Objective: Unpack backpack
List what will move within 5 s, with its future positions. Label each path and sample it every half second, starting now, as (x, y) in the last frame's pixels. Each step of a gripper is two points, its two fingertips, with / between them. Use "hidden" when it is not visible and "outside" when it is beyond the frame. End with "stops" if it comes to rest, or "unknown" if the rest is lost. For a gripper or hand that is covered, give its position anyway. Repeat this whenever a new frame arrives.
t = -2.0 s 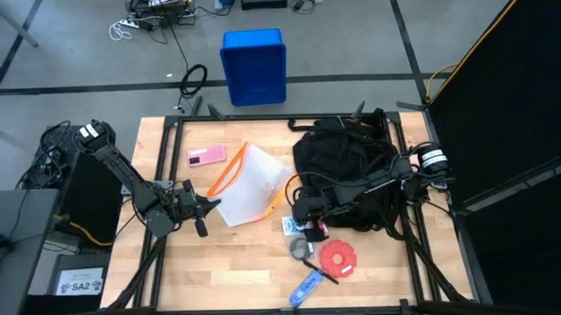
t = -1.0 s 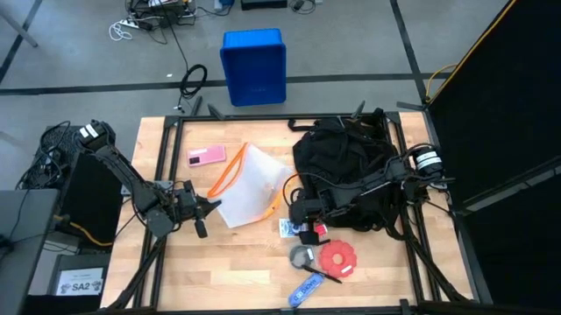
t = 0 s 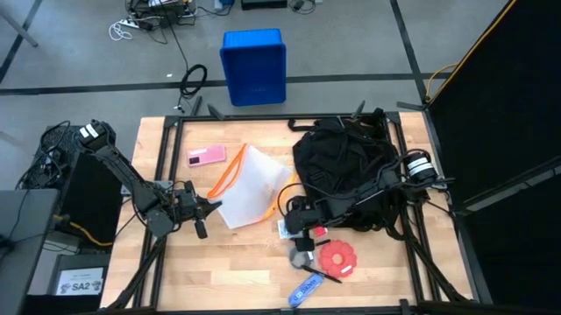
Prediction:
white mesh pouch with orange trim: (252, 186) (252, 186) (252, 187) (249, 201) (254, 214) (258, 213) stops
blue and white card box: (291, 228) (291, 222) (268, 210) (245, 199) (238, 217) (238, 205) (241, 205) (243, 213) (246, 221) stops
robot's left gripper: (222, 202)/(222, 202) (222, 202)/(222, 202) (223, 204)/(223, 204) (234, 217)/(234, 217) (245, 230)/(245, 230) stops
robot's right gripper: (291, 237)/(289, 215) (288, 229)/(287, 214) (266, 219)/(264, 201) (244, 212)/(240, 191) (237, 230)/(230, 210) (232, 215)/(229, 196) (238, 215)/(237, 197) (239, 224)/(237, 205) (244, 235)/(240, 216) stops

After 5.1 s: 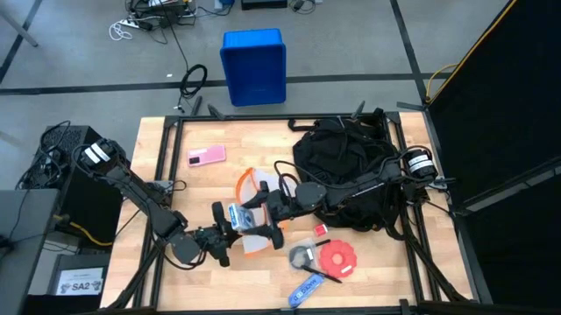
white mesh pouch with orange trim: (262, 211) (264, 211) (265, 212) (265, 215) (265, 218) (265, 220) (263, 220) (259, 219) (253, 218) (254, 215) (255, 210)
blue and white card box: (243, 217) (246, 212) (257, 216) (269, 212) (273, 210) (274, 210) (274, 211) (269, 215) (257, 224) (250, 227) (249, 220)
small orange packet: hidden hidden hidden (292, 202) (291, 206) (291, 208) (290, 208) (288, 208) hidden (258, 222) (259, 215)
robot's left gripper: (251, 229)/(251, 229) (251, 229)/(251, 229) (251, 229)/(251, 229) (251, 228)/(251, 228) (251, 235)/(251, 235) (251, 236)/(251, 236) (252, 237)/(252, 237) (252, 238)/(252, 238) (244, 240)/(244, 240) (234, 239)/(234, 239) (228, 229)/(228, 229)
robot's right gripper: (239, 227)/(237, 209) (241, 226)/(243, 208) (244, 235)/(245, 210) (259, 224)/(259, 201) (268, 183)/(265, 171) (265, 174)/(262, 167) (265, 190)/(259, 183) (255, 186)/(255, 186) (261, 185)/(261, 185) (278, 199)/(278, 199) (279, 193)/(279, 193)

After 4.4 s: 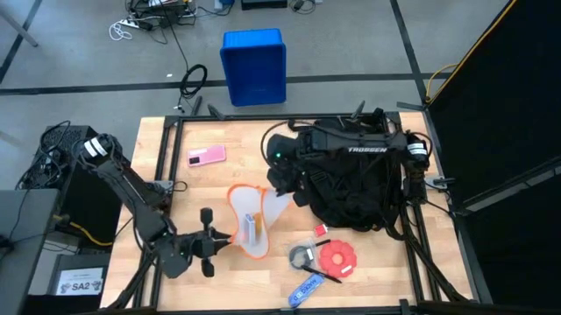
white mesh pouch with orange trim: (254, 217) (255, 211) (256, 206) (255, 208) stops
blue and white card box: (250, 228) (249, 222) (248, 215) (245, 215) (248, 216) stops
small red and white box: (321, 230) (321, 230) (321, 230) (321, 230) (321, 230) (321, 230) (321, 230) (321, 230) (320, 228) (307, 223) (274, 214)
small orange packet: (258, 224) (259, 217) (259, 209) (260, 213) (263, 214) stops
robot's left gripper: (237, 238)/(237, 238) (228, 229)/(228, 229) (229, 225)/(229, 225) (229, 210)/(229, 210) (230, 214)/(230, 214) stops
robot's right gripper: (277, 195)/(277, 195) (278, 198)/(278, 198) (286, 190)/(286, 190) (284, 204)/(284, 204) (287, 202)/(287, 202) (287, 202)/(287, 202) (293, 211)/(292, 203) (317, 233)/(313, 220) (318, 236)/(315, 224) (306, 227)/(304, 221) (267, 223)/(265, 215)

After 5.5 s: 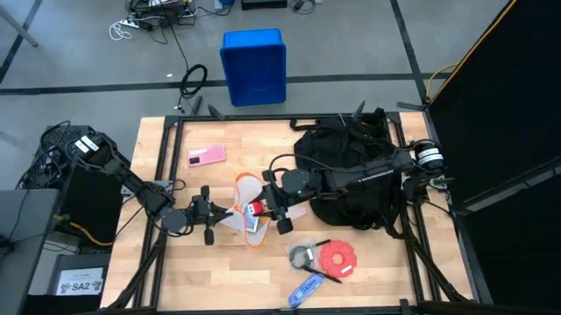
small red and white box: (255, 208) (248, 225) (248, 226) (248, 227) (248, 227) (248, 227) (248, 228) (248, 228) (250, 230) stops
gray roll in clear plastic bag: (302, 255) (302, 255) (302, 255) (301, 255) (290, 246) (265, 232) (259, 217) (251, 216) (254, 218) stops
robot's right gripper: (252, 214)/(250, 205) (264, 221)/(258, 202) (297, 258)/(293, 243) (304, 255)/(302, 240) (292, 245)/(292, 244) (260, 220)/(260, 220) (256, 204)/(256, 200) (261, 209)/(261, 187) (291, 242)/(289, 223) (304, 243)/(304, 232) (306, 246)/(306, 235)

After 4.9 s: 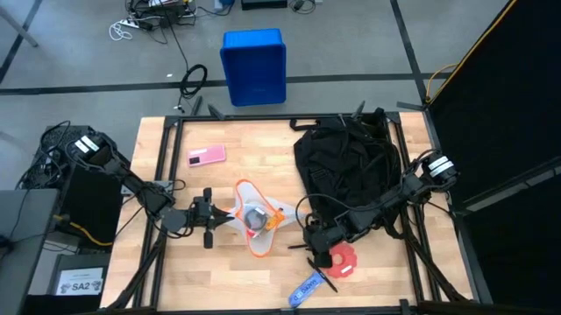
slim black pen: (308, 245) (308, 245) (307, 243) (306, 242) (300, 239) (284, 231) (268, 222) (264, 227) (266, 232) stops
robot's right gripper: (306, 248)/(305, 237) (307, 249)/(307, 238) (310, 246)/(310, 237) (307, 242)/(307, 241) (298, 243)/(298, 243) (279, 226)/(279, 226) (260, 216)/(260, 216) (256, 221)/(254, 208) (294, 269)/(289, 251) (310, 291)/(306, 278) (303, 277)/(302, 275)

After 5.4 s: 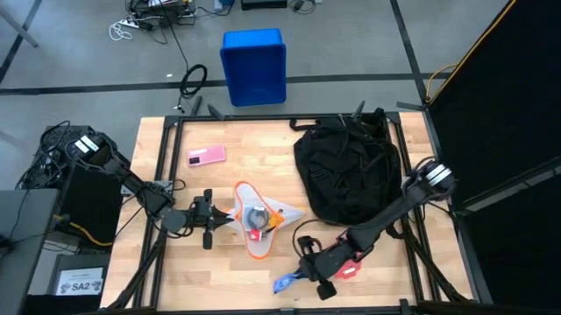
black pen: hidden (322, 275) (322, 275) (322, 275) (322, 275) (325, 267) (288, 255) (271, 241) (249, 222) (247, 221) (252, 225)
blue packet with white lettering: (289, 280) (263, 244) (255, 230) (259, 246) stops
red flower-shaped pill organizer: (342, 259) (342, 259) (342, 259) (342, 259) (342, 259) (344, 258) (366, 249) stops
robot's right gripper: (296, 276)/(296, 276) (265, 235)/(265, 235) (258, 217)/(258, 206) (287, 251)/(283, 232) (310, 264)/(312, 252) (313, 255)/(313, 249) (299, 250)/(299, 249) (250, 239)/(249, 238) (238, 221)/(238, 219) (235, 221)/(235, 220) (240, 217)/(240, 213)

